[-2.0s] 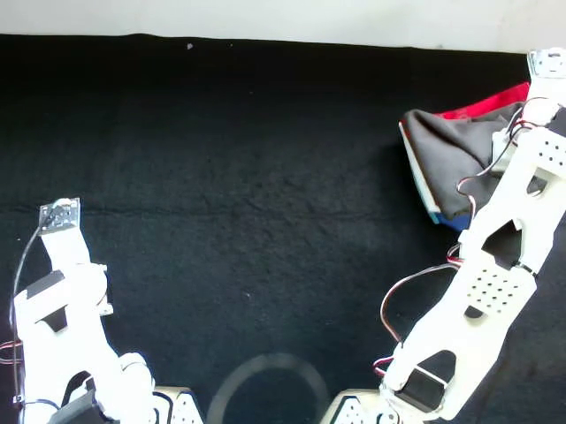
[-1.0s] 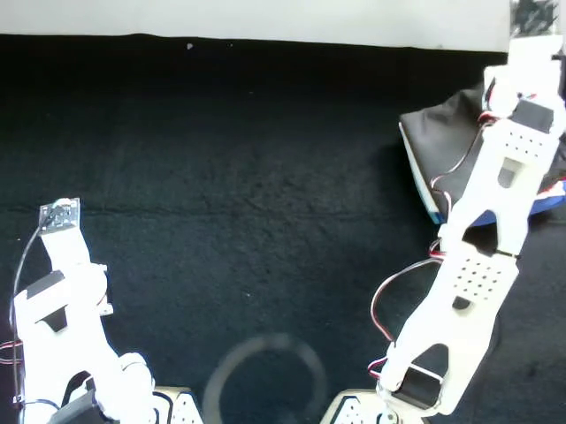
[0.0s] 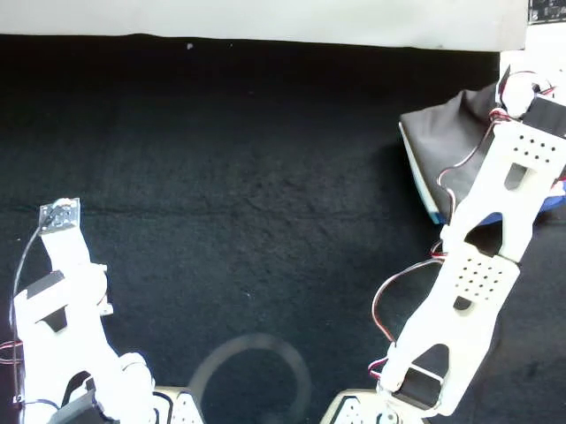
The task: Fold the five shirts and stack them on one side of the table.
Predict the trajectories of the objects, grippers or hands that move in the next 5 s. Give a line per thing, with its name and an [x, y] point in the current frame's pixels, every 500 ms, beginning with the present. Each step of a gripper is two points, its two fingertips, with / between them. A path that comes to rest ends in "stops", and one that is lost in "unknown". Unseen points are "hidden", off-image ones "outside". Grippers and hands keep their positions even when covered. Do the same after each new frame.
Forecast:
folded grey shirt: [483, 148] [482, 148] [485, 145] [487, 143] [487, 142] [486, 143] [492, 144] stops
right gripper: [503, 110]/[510, 110] [481, 139]/[488, 139] [501, 119]/[508, 120] [509, 103]/[517, 105] [512, 99]/[521, 102] [508, 110]/[523, 115] [526, 123]/[544, 131] [545, 143]/[560, 152] [547, 145]/[562, 154] [520, 131]/[538, 140] [448, 114]/[466, 119]

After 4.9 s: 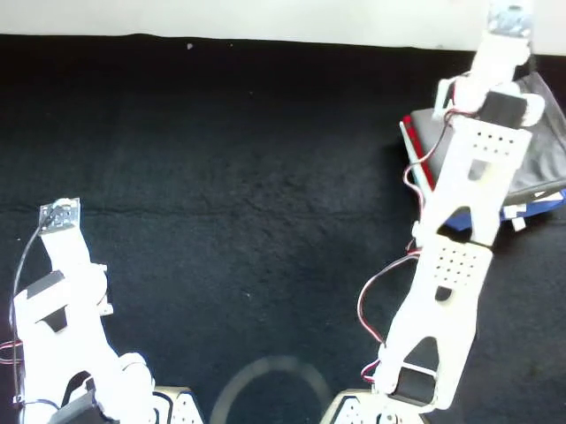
left gripper: [96, 286]/[103, 284] [107, 274]/[115, 273] [125, 291]/[133, 291] [141, 306]/[149, 307] [149, 314]/[157, 313] [154, 318]/[162, 316] [154, 319]/[162, 317] [156, 319]/[164, 318] [166, 321]/[174, 320] stops
right gripper: [445, 117]/[463, 121] [463, 105]/[475, 109] [432, 197]/[442, 200] [403, 279]/[412, 281] [387, 312]/[395, 314] [384, 317]/[392, 319] stops

